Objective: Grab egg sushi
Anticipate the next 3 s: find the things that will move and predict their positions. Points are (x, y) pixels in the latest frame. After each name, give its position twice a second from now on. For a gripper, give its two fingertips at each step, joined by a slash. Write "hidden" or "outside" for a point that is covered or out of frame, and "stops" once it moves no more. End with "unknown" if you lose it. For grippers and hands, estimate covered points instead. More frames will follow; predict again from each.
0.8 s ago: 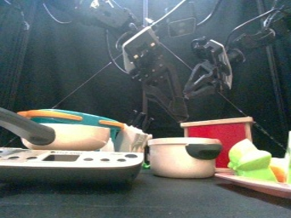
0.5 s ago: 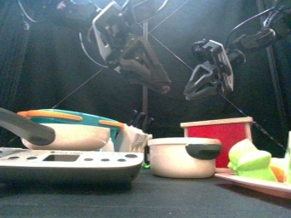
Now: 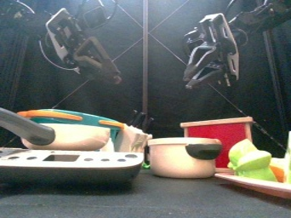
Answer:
robot's left gripper: (114, 75)/(109, 64) (92, 66)/(85, 56) (83, 67)/(74, 55) (79, 72)/(70, 62) (78, 74)/(69, 63) stops
robot's right gripper: (187, 69)/(193, 84) (178, 87)/(186, 100) (165, 107)/(177, 119) (167, 120)/(179, 129) (170, 132)/(181, 136) (171, 140)/(181, 142) (171, 140)/(179, 141)

